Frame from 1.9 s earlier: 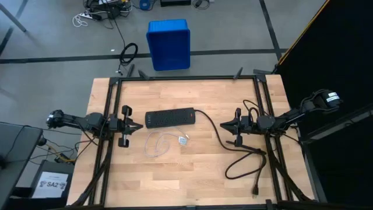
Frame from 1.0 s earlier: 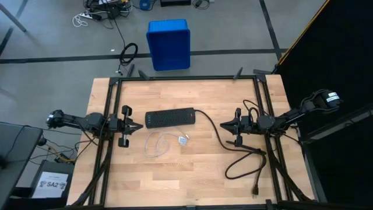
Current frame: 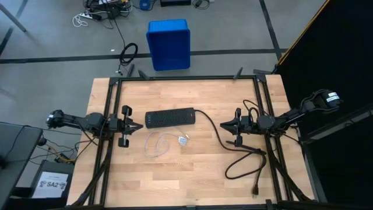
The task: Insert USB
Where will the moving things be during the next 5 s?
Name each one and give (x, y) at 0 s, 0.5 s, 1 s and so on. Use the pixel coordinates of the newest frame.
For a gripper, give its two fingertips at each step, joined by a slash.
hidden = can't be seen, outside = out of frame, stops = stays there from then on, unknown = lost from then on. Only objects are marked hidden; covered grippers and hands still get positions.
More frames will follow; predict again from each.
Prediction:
robot's left gripper: (143, 127)/(143, 127) (143, 127)/(143, 127) (143, 127)/(143, 127) (143, 127)/(143, 127) (143, 127)/(143, 127) (141, 125)/(141, 125) (143, 117)/(143, 117) (149, 124)/(149, 124) (159, 131)/(159, 134) (165, 129)/(165, 137) (167, 130)/(168, 138)
robot's right gripper: (220, 126)/(220, 125) (220, 126)/(220, 125) (220, 126)/(220, 125) (220, 126)/(220, 125) (220, 126)/(220, 125) (220, 126)/(220, 125) (220, 125)/(220, 125) (221, 123)/(221, 122) (207, 125)/(207, 124) (194, 132)/(195, 128) (184, 142)/(184, 136)

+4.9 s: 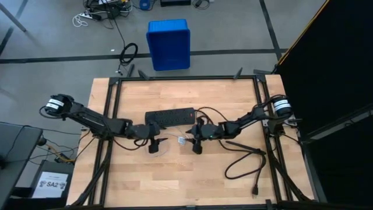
white USB cable: (163, 141) (163, 141) (163, 141) (163, 141) (163, 141) (163, 141) (163, 142) (163, 142) (162, 145) (160, 148) (159, 152)
robot's left gripper: (167, 129)/(168, 138) (168, 131)/(169, 140) (168, 133)/(169, 142) (169, 133)/(169, 142) (168, 133)/(169, 142) (167, 134)/(167, 142) (169, 134)/(169, 142) (170, 133)/(171, 142) (172, 143)/(171, 152) (173, 144)/(172, 155) (162, 145)/(160, 154)
robot's right gripper: (185, 139)/(186, 133) (183, 146)/(184, 138) (184, 150)/(184, 141) (182, 149)/(183, 140) (182, 147)/(183, 139) (186, 140)/(188, 133) (187, 138)/(188, 134) (189, 137)/(189, 137) (180, 136)/(180, 136) (175, 137)/(175, 137) (173, 136)/(173, 136)

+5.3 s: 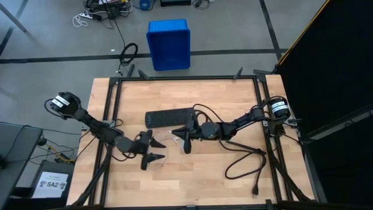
white USB cable: (159, 151) (158, 152) (157, 151) (158, 151) (158, 151) (158, 152) (158, 152) (156, 159) (154, 160) (158, 149) (155, 138)
small light blue USB adapter: (182, 143) (181, 144) (180, 144) hidden hidden hidden (191, 144) stops
robot's left gripper: (166, 147)/(165, 156) (171, 141)/(172, 148) (166, 140)/(167, 147) (164, 137)/(165, 145) (163, 137)/(164, 145) (163, 137)/(164, 145) (163, 137)/(164, 145) (163, 137)/(164, 145) (160, 141)/(158, 151) (151, 144)/(149, 154) (151, 134)/(152, 144)
robot's right gripper: (172, 133)/(172, 133) (171, 134)/(171, 134) (176, 142)/(177, 140) (176, 145)/(176, 141) (176, 147)/(177, 144) (177, 146)/(178, 142) (176, 147)/(177, 144) (176, 146)/(176, 146) (161, 142)/(161, 142) (150, 126)/(150, 126) (149, 121)/(149, 121)

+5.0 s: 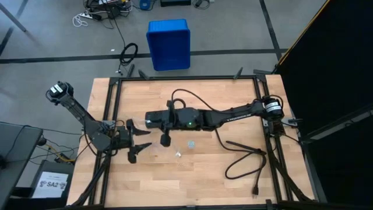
white USB cable: (155, 138) (147, 143) (145, 145) (145, 145) (145, 146) stops
robot's left gripper: (151, 133)/(152, 143) (148, 134)/(148, 144) (149, 133)/(149, 143) (153, 136)/(152, 146) (154, 138)/(153, 148) (155, 140)/(153, 150) (154, 138)/(153, 149) (154, 142)/(153, 148) (154, 145)/(154, 145) (157, 148)/(157, 148) (157, 149)/(157, 149)
robot's right gripper: (148, 122)/(148, 122) (150, 144)/(150, 144) (152, 144)/(152, 144) (151, 145)/(151, 145) (153, 148)/(153, 148) (153, 147)/(153, 147) (152, 147)/(152, 147) (153, 147)/(153, 147) (155, 148)/(155, 147) (162, 153)/(162, 148) (159, 152)/(160, 148)

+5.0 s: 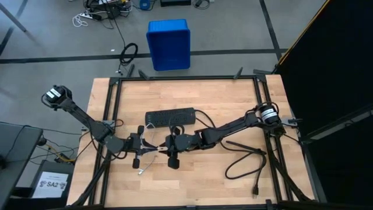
robot's left gripper: (157, 149)/(157, 149) (157, 150)/(157, 150) (157, 150)/(157, 150) (157, 150)/(157, 150) (157, 149)/(157, 149) (157, 147)/(157, 148) (155, 143)/(155, 148) (149, 141)/(148, 145) (149, 141)/(149, 141) (148, 135)/(148, 135) (155, 144)/(155, 144)
robot's right gripper: (159, 152)/(160, 148) (158, 154)/(158, 150) (158, 152)/(158, 150) (159, 152)/(159, 151) (159, 152)/(159, 150) (158, 149)/(158, 149) (154, 149)/(154, 149) (156, 147)/(156, 147) (156, 150)/(157, 148) (156, 146)/(158, 138) (155, 149)/(157, 142)

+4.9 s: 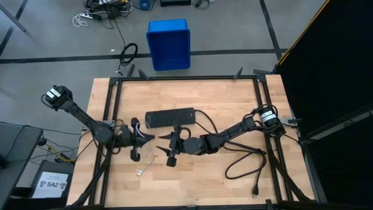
robot's left gripper: (154, 136)/(154, 136) (154, 154)/(154, 154) (157, 155)/(157, 155) (157, 155)/(157, 155) (157, 155)/(157, 155) (157, 155)/(157, 155) (157, 155)/(157, 155) (157, 155)/(157, 155) (158, 148)/(158, 150) (159, 144)/(158, 150) (153, 142)/(153, 147)
robot's right gripper: (157, 145)/(158, 138) (155, 157)/(155, 149) (156, 159)/(155, 153) (156, 155)/(155, 152) (156, 156)/(156, 156) (156, 159)/(155, 153) (154, 159)/(153, 154) (153, 155)/(153, 154) (152, 152)/(152, 152) stops

